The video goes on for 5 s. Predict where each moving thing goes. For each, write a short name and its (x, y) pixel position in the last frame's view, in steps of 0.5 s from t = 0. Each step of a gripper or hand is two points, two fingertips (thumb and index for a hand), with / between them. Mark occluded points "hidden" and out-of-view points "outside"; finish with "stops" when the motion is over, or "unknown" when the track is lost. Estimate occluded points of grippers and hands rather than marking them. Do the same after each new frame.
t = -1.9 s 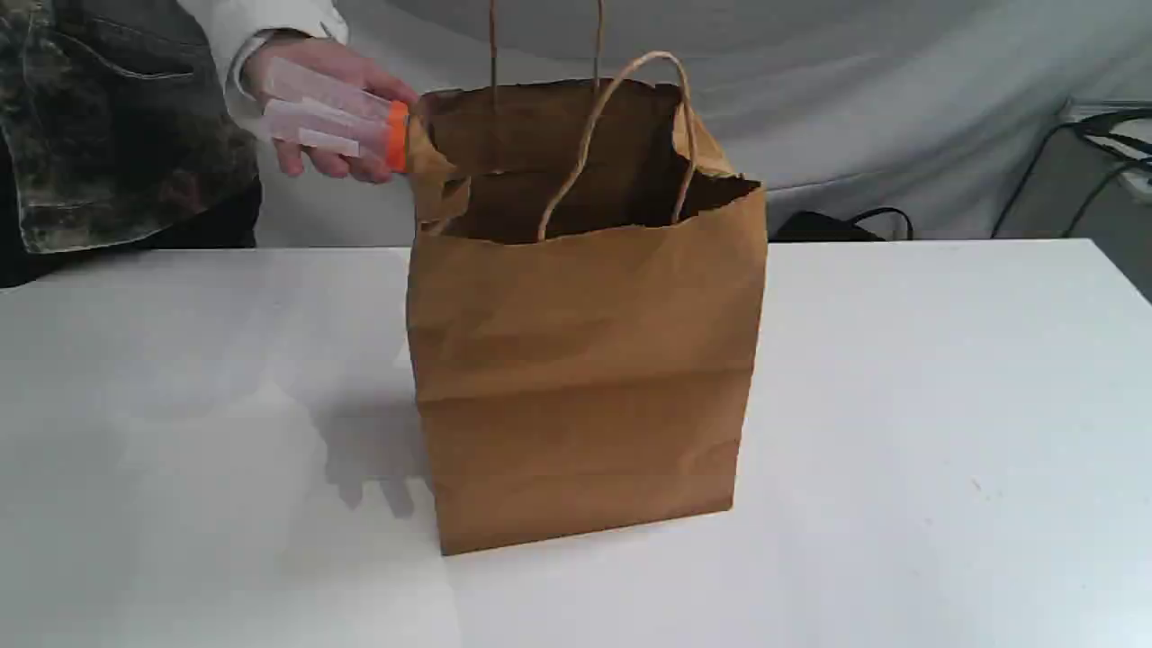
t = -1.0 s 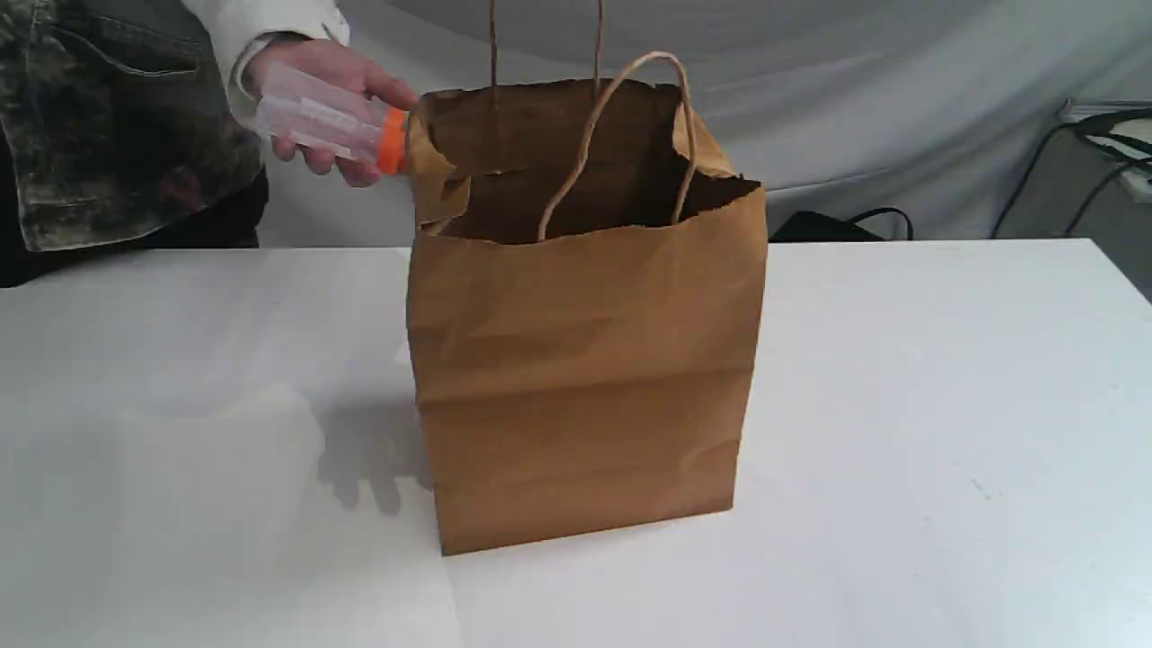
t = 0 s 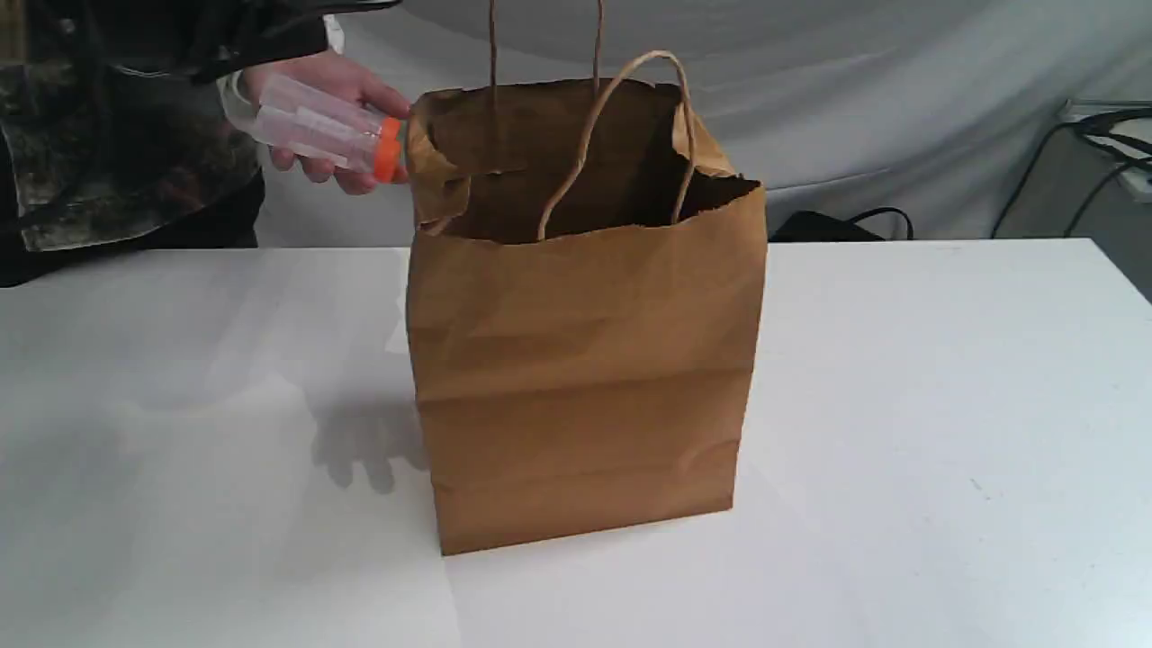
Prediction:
brown paper bag: (585, 319) (585, 319) (579, 317) (553, 346) (565, 370) (570, 374) (572, 374) (574, 372) (577, 370) (566, 384) (592, 391)
clear bottle with orange cap: (329, 130) (333, 142) (333, 154) (336, 162) (352, 165) (351, 166) (347, 166) (347, 166) (347, 166) (347, 166) hidden
hand on the right: (412, 113)/(365, 189) (414, 122)/(376, 196) (411, 131)/(379, 204) (412, 136)/(383, 208) (425, 137)/(389, 206) (425, 137)/(389, 206) (423, 137)/(387, 207) (423, 137)/(389, 207) (423, 137)/(390, 207) (425, 132)/(391, 204) (438, 94)/(402, 169)
robot's left gripper: (334, 26)/outside (402, 150)/(473, 115) (419, 150)/(449, 136) (441, 147)/(441, 147) (482, 156)/(483, 155) (488, 155)/(488, 154) (485, 153)/(485, 153) (482, 152)/(482, 151) (475, 141)/(475, 141) (460, 132)/(460, 132) (428, 204)/(428, 204)
robot's right gripper: outside outside outside outside outside outside (750, 294)/(793, 239) (477, 333)/(544, 243) (549, 321)/(550, 320) (513, 156)/(513, 156) (589, 68)/(589, 68)

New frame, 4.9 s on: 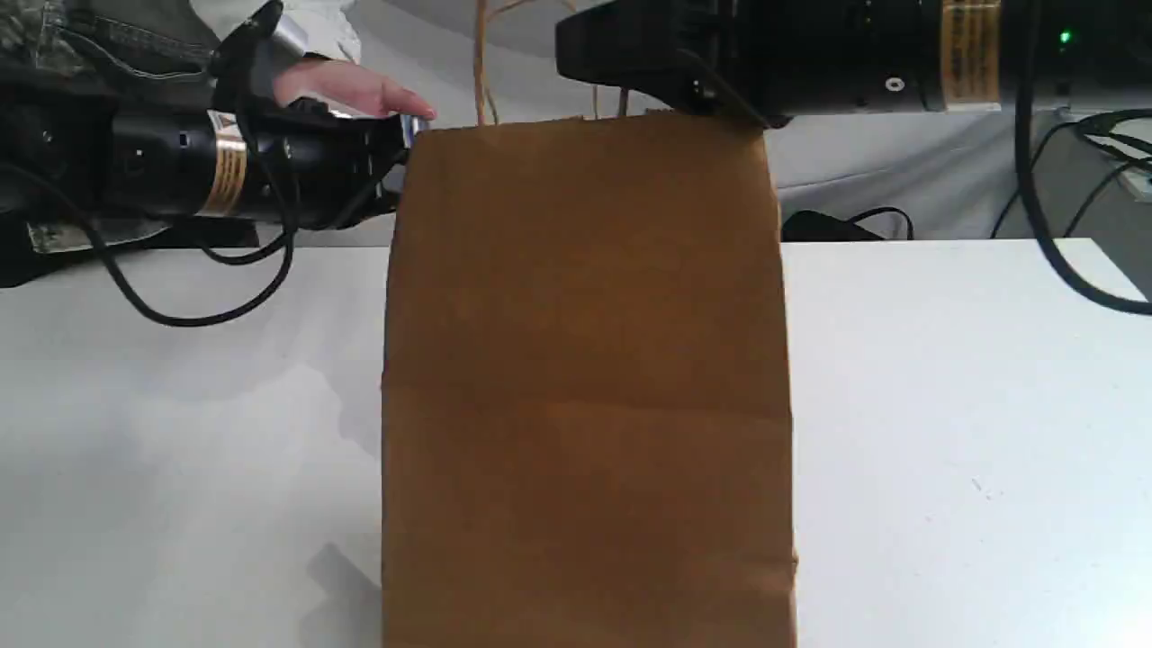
brown paper bag: (589, 396) (605, 373) (594, 379) (553, 393) (525, 369) (502, 335) (492, 344) (481, 353) stops
hand on the right: (434, 113)/(392, 191) (453, 19)/(440, 84) (567, 20)/(562, 99) outside outside outside outside outside outside outside outside
robot's left gripper: (446, 187)/(446, 187) (416, 209)/(416, 209) (412, 209)/(412, 209) (405, 203)/(405, 203) (364, 75)/(365, 75) (377, 118)/(377, 118) (280, 115)/(344, 103) (234, 75)/(315, 57) (83, 27)/(188, 36) outside outside
robot's right gripper: (555, 48)/(555, 48) (594, 31)/(594, 31) (569, 51)/(569, 51) (532, 67)/(532, 67) (514, 130)/(514, 130) (549, 222)/(552, 221) (511, 227)/(581, 189) (527, 107)/(606, 50) (705, 143)/(816, 75) outside outside

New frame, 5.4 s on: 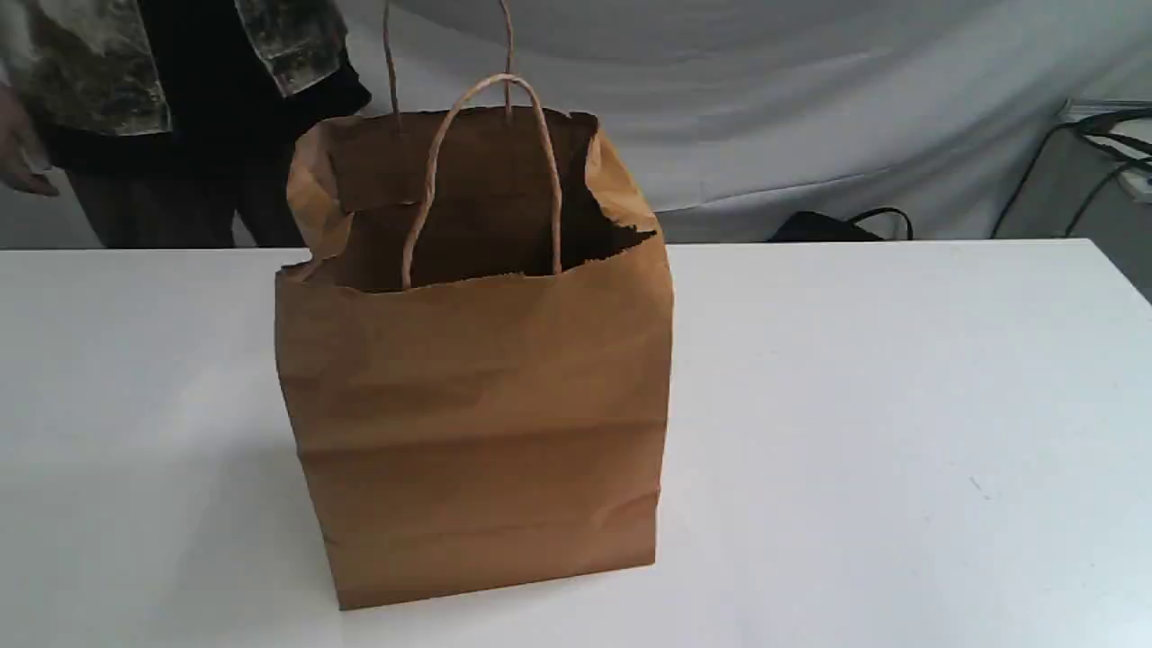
hand on the right: outside (422, 81)/(445, 107) (454, 99)/(477, 120) (415, 103)/(437, 125) (454, 99)/(478, 119) (423, 108)/(445, 122) (406, 108)/(430, 121) (320, 104)/(342, 124) (239, 94)/(258, 113) (221, 84)/(242, 86) (293, 85)/(310, 84)
hand on the left: (45, 162)/(56, 193) (126, 132)/(122, 165) (127, 119)/(125, 149) (101, 105)/(106, 135) (115, 110)/(114, 140) (115, 112)/(117, 139) (85, 116)/(93, 142) (61, 128)/(74, 153) outside outside outside

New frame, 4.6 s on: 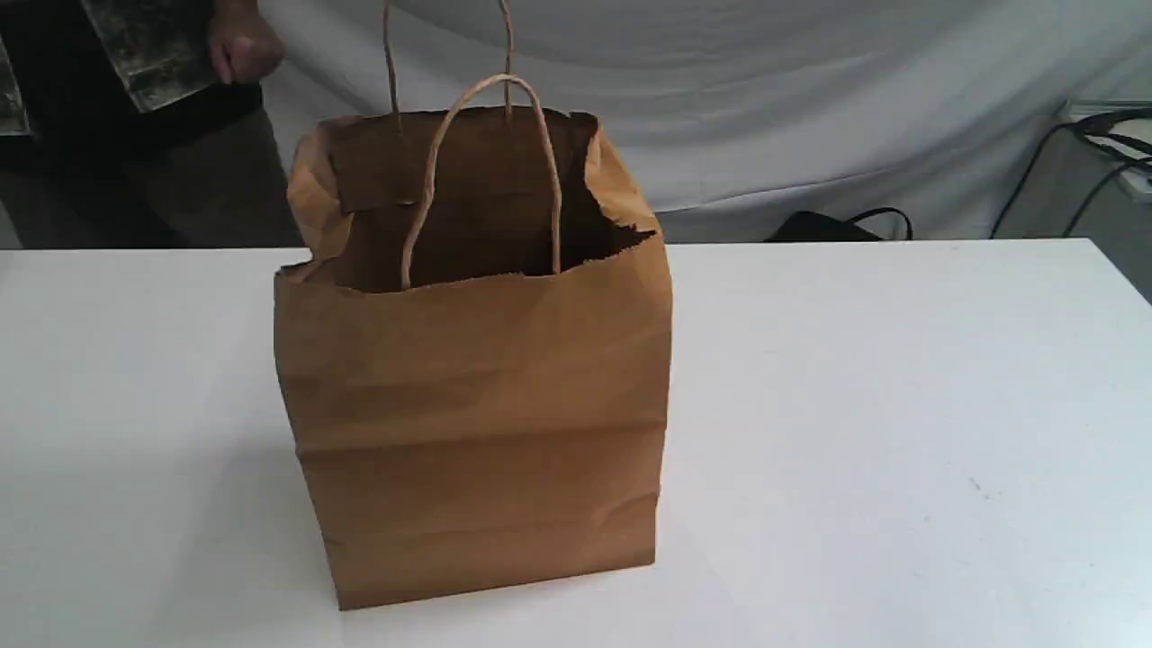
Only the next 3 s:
hand on the right: (225, 81)/(245, 81) (310, 86)/(326, 85) (361, 96)/(380, 99) (413, 105)/(434, 113) (414, 108)/(437, 115) (229, 121)/(248, 119) (225, 99)/(239, 95)
hand on the left: outside outside outside (121, 110)/(106, 113) (70, 106)/(54, 110) outside outside

